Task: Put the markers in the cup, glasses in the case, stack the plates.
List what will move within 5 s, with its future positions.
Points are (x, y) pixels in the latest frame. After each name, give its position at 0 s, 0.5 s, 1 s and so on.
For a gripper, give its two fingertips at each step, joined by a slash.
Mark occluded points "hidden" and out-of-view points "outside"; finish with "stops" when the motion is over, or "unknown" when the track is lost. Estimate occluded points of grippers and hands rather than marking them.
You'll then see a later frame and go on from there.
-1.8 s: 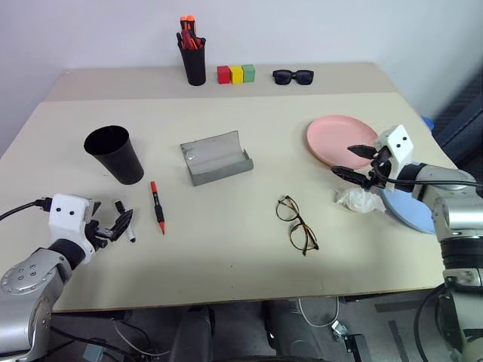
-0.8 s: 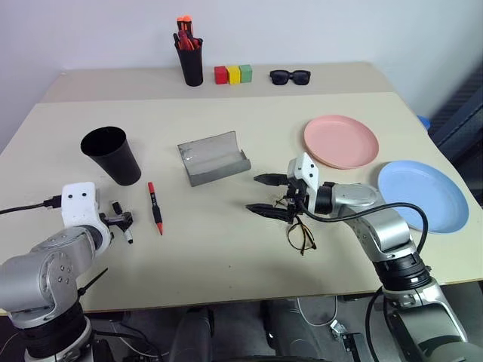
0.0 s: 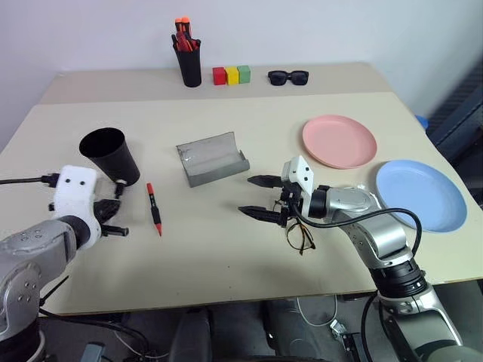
black and white marker: (112, 207) (99, 106) (83, 108) (101, 136) hidden hidden (118, 153) (118, 153) hidden (118, 153) hidden
red and black marker: (158, 207) (158, 207) (158, 207) (158, 207) (158, 207) (158, 207) (157, 207) (156, 193) (131, 123) (88, 92) (99, 114)
left gripper: (114, 201)/(119, 202) (96, 100)/(104, 100) (76, 100)/(83, 99) (74, 110)/(94, 108) (94, 120)/(128, 120) (123, 149)/(162, 149) (140, 194)/(169, 192) (151, 186)/(159, 186) (126, 108)/(134, 106) (81, 76)/(88, 74) (105, 102)/(116, 102)
right gripper: (238, 208)/(247, 179) (212, 174)/(227, 146) (198, 165)/(216, 138) (193, 169)/(212, 141) (201, 170)/(218, 141) (212, 170)/(227, 141) (217, 173)/(231, 144) (216, 176)/(230, 146) (205, 171)/(222, 141) (190, 164)/(208, 134) (196, 166)/(212, 136)

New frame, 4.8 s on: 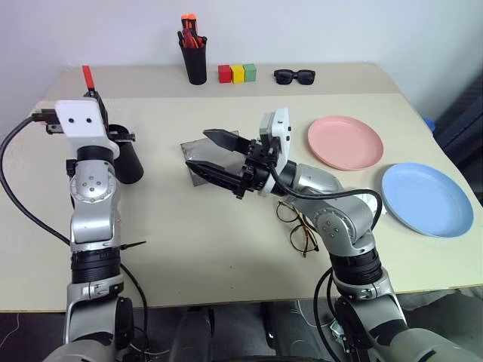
red and black marker: (97, 108) (102, 123) (108, 139) (111, 148) stops
gray glasses case: (216, 158) (216, 158) (216, 158) (216, 158) (217, 163) (229, 189) (228, 189) (226, 189) (223, 190) (223, 194) (225, 195)
tortoiseshell eyeglasses: (297, 225) (297, 225) (297, 225) (297, 225) (297, 225) (297, 225) (297, 224) (275, 212) (227, 189) (225, 201) (226, 203)
left gripper: (90, 93)/(97, 91) (128, 117)/(143, 119) (165, 140)/(189, 147) (205, 164)/(225, 186) (215, 177)/(221, 184) (220, 201)/(224, 217) (205, 202)/(212, 224) (188, 207)/(197, 230) (165, 212)/(178, 231) (157, 221)/(171, 238) (169, 186)/(178, 195)
right gripper: (185, 162)/(202, 132) (212, 171)/(227, 141) (239, 181)/(252, 151) (265, 193)/(275, 162) (277, 207)/(289, 178) (297, 216)/(307, 193) (296, 221)/(301, 210) (273, 212)/(276, 208) (226, 192)/(229, 187) (226, 202)/(229, 197) (232, 194)/(228, 169)

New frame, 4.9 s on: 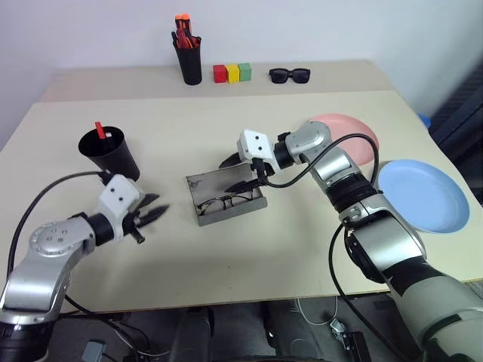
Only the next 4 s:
gray glasses case: (225, 195) (227, 195) (233, 204) (232, 206) (236, 206) (234, 206) (230, 207) stops
pink plate: (344, 142) (344, 142) (344, 142) (344, 141) (369, 137) (410, 171) (427, 196) stops
crumpled white tissue: hidden (360, 200) hidden (360, 200) (366, 203) (363, 201) (366, 198) (385, 194) (404, 191)
left gripper: (160, 195)/(170, 205) (205, 149)/(211, 152) (224, 179)/(228, 184) (221, 179)/(225, 185) (214, 178)/(218, 183) (216, 176)/(219, 181) (213, 178)/(217, 182) (199, 181)/(203, 185) (185, 184)/(189, 188)
right gripper: (224, 192)/(219, 167) (261, 204)/(265, 177) (290, 206)/(300, 183) (313, 176)/(321, 163) (347, 165)/(355, 156) (367, 184)/(379, 169) (362, 191)/(376, 174) (370, 177)/(387, 160) (377, 162)/(398, 145)

